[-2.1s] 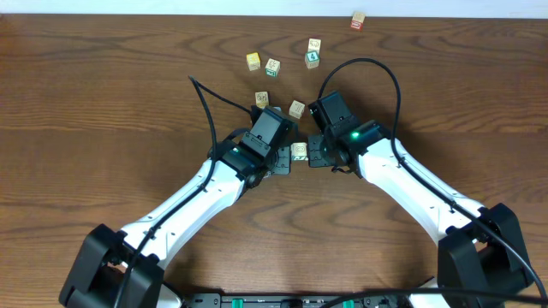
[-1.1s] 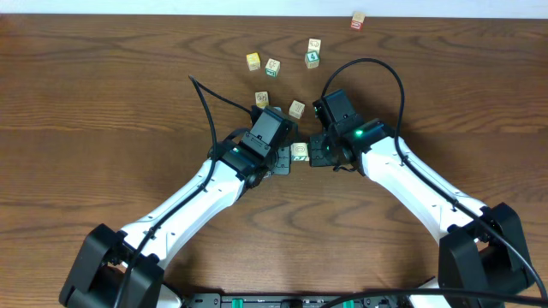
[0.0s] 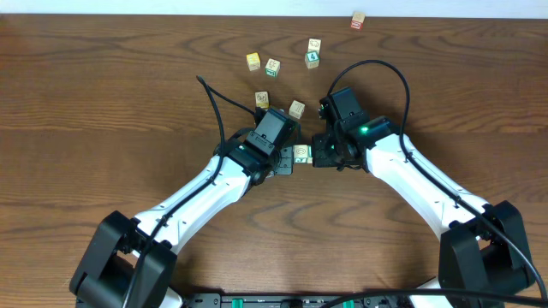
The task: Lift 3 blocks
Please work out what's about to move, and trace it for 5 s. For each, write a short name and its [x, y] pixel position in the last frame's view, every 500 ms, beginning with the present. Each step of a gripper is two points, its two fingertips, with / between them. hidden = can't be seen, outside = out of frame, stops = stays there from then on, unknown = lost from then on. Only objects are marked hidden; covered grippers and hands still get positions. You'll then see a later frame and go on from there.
white block with blue side: [285, 153] [287, 154] [288, 156] [290, 159] [292, 161] stops
white block with teal side: [301, 154] [301, 155] [302, 157] [303, 160] [305, 161] stops
robot's left gripper: [280, 154]/[281, 154] [281, 157]/[282, 157] [282, 157]/[283, 157] [284, 160]/[285, 160] [284, 164]/[286, 164] [282, 164]/[286, 164] [257, 150]/[260, 150] [170, 49]/[211, 44] [120, 48]/[166, 46] [70, 97]/[125, 94] [63, 145]/[117, 140]
robot's right gripper: [319, 155]/[319, 155] [321, 153]/[321, 153] [322, 154]/[322, 154] [323, 155]/[323, 155] [324, 159]/[324, 159] [329, 163]/[332, 163] [337, 147]/[339, 147] [338, 63]/[376, 57] [371, 15]/[434, 8] [383, 90]/[441, 83] [404, 116]/[466, 110]

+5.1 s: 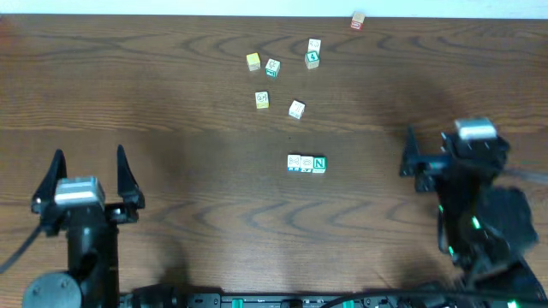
robot's left gripper: [62, 147]/[118, 143] [79, 180]/[137, 180] [95, 192]/[152, 196] [79, 195]/[143, 199] [89, 192]/[149, 197] [127, 168]/[172, 173] [146, 171]/[184, 174] [137, 177]/[173, 173] stops
robot's right gripper: [411, 124]/[474, 119] [429, 185]/[492, 183] [433, 187]/[494, 190] [425, 198]/[483, 198] [417, 234]/[469, 227] [418, 234]/[469, 227] [418, 234]/[469, 227] [418, 234]/[469, 227] [418, 234]/[469, 227] [418, 234]/[469, 228] [445, 200]/[502, 210]

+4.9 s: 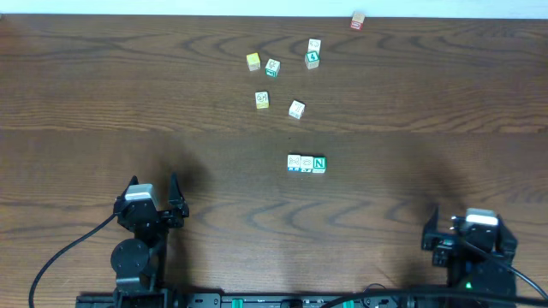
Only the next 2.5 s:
robot's right gripper: [438, 211]/[494, 217] [446, 171]/[500, 184] [430, 170]/[477, 183] stops

